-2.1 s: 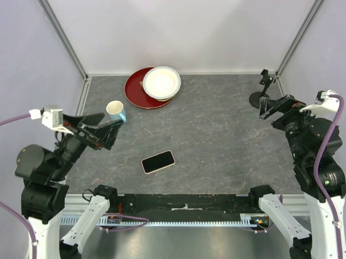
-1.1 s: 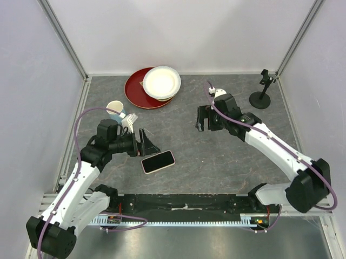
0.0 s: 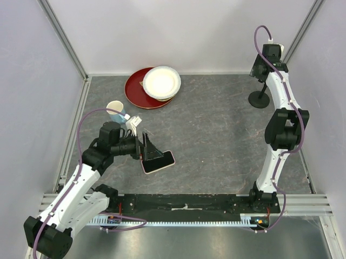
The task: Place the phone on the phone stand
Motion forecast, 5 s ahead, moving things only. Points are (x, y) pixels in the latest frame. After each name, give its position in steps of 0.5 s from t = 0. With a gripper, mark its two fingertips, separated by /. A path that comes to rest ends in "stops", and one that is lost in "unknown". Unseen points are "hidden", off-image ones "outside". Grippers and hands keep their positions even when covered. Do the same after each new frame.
black phone stand: (262, 90) (252, 92) (226, 102) (207, 114) stops
robot's left gripper: (154, 152)/(163, 154) (154, 152)/(163, 154) (154, 151)/(163, 153) (171, 112)/(179, 112) (173, 109)/(182, 108) (170, 111)/(179, 110) stops
robot's right gripper: (256, 75)/(267, 78) (261, 76)/(262, 76) (229, 92)/(232, 91) (207, 111)/(209, 109) (210, 117)/(226, 109) (206, 114)/(224, 111) (217, 109)/(230, 109) (206, 112)/(224, 111) (206, 108)/(215, 109) (212, 108)/(215, 108) (211, 110)/(214, 109)

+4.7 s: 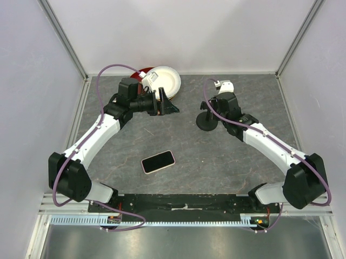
robot's left gripper: (170, 111)/(179, 110) (170, 111)/(179, 111) (161, 108)/(171, 106) (138, 100)/(150, 95) (138, 102)/(148, 97) (141, 102)/(151, 97) (142, 102)/(151, 97) (143, 102)/(152, 97) (144, 103)/(152, 97) (149, 104)/(156, 99) (150, 104)/(157, 99)
robot's right gripper: (213, 110)/(217, 109) (207, 111)/(215, 108) (200, 114)/(218, 107) (168, 155)/(174, 137) (164, 169)/(163, 152) (159, 171)/(154, 154) (161, 167)/(157, 152) (160, 167)/(158, 153) (161, 168)/(161, 153) (162, 168)/(165, 153) (163, 167)/(169, 154)

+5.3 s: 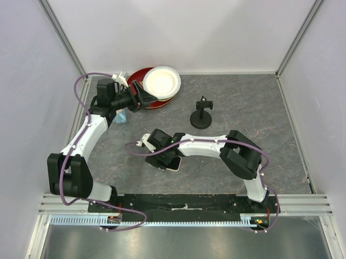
black phone with pink case: (165, 161) (165, 161) (174, 161) (187, 150) (195, 138) (195, 137) (185, 128) (181, 119) (191, 125) (196, 130) (198, 133)
robot's left gripper: (150, 104)/(157, 99) (150, 104)/(157, 99) (151, 103)/(157, 98) (170, 116)/(176, 112) (183, 124)/(190, 123) (192, 134)/(194, 134) (182, 124)/(183, 125) (174, 113)/(174, 114) (185, 121)/(185, 122) (189, 127)/(189, 127) (191, 129)/(191, 129)
robot's right gripper: (161, 168)/(168, 153) (163, 164)/(166, 156) (164, 166)/(169, 154) (188, 150)/(198, 140) (191, 144)/(202, 134) (191, 144)/(202, 133) (186, 145)/(201, 133) (189, 145)/(199, 139) (196, 146)/(199, 137) (200, 144)/(201, 139) (201, 144)/(201, 139)

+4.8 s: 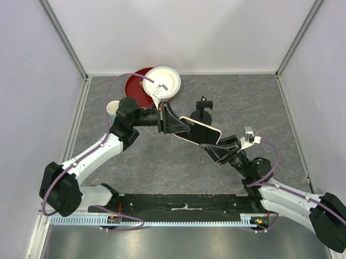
black phone with pink case: (198, 132) (199, 137) (198, 137) (194, 140) (188, 159) (190, 150) (188, 141) (190, 141) (189, 138) (189, 137) (188, 149)
robot's left gripper: (190, 128)/(190, 128) (192, 132)/(192, 133) (192, 121)/(194, 128) (185, 117)/(191, 125) (194, 140)/(193, 150) (196, 150)/(196, 151) (191, 139)/(191, 140) (193, 139)/(193, 140) (192, 139)/(192, 139) (194, 129)/(194, 141) (193, 136)/(192, 147)
robot's right gripper: (201, 144)/(201, 140) (204, 143)/(205, 137) (203, 140)/(204, 139) (197, 142)/(197, 141) (194, 158)/(195, 156) (198, 150)/(200, 145) (192, 155)/(197, 142) (184, 166)/(184, 150) (180, 157)/(180, 148) (179, 149)/(179, 148) (186, 162)/(186, 161)

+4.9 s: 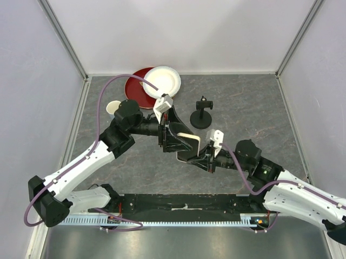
black phone with pink case: (188, 148) (189, 157) (188, 157) (188, 156) (184, 141) (166, 121) (167, 122) (169, 122) (171, 122) (173, 124) (175, 125)
robot's left gripper: (194, 135)/(193, 147) (193, 138)/(191, 152) (192, 145)/(191, 149) (191, 148)/(191, 150) (187, 133)/(187, 133) (165, 111)/(165, 112) (166, 112)/(166, 113) (168, 113)/(168, 113) (169, 113)/(169, 113) (171, 113)/(171, 114) (173, 115)/(174, 116)
robot's right gripper: (187, 160)/(187, 159) (191, 168)/(191, 166) (190, 169)/(190, 168) (190, 169)/(190, 168) (188, 163)/(197, 147) (194, 149)/(210, 146) (212, 127)/(227, 129) (210, 107)/(219, 106) (210, 101)/(216, 101) (209, 103)/(212, 103) (209, 101)/(211, 101)

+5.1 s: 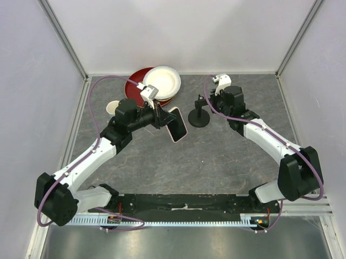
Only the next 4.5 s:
black phone with pink case: (176, 125) (182, 116) (186, 112) (187, 110) (190, 112) (198, 113) (205, 110) stops
black phone stand: (200, 112) (195, 114) (192, 117) stops
robot's left gripper: (175, 115)/(175, 115) (180, 104)/(180, 104) (185, 103)/(185, 103) (184, 100)/(185, 100) (185, 101)/(185, 101) (203, 106)/(203, 106) (210, 104)/(210, 105) (208, 102)/(208, 103) stops
robot's right gripper: (209, 101)/(210, 101) (203, 105)/(204, 104) (200, 108)/(204, 105) (199, 112)/(204, 109) (202, 107)/(203, 107) (205, 105)/(205, 105) (203, 104)/(203, 104) stops

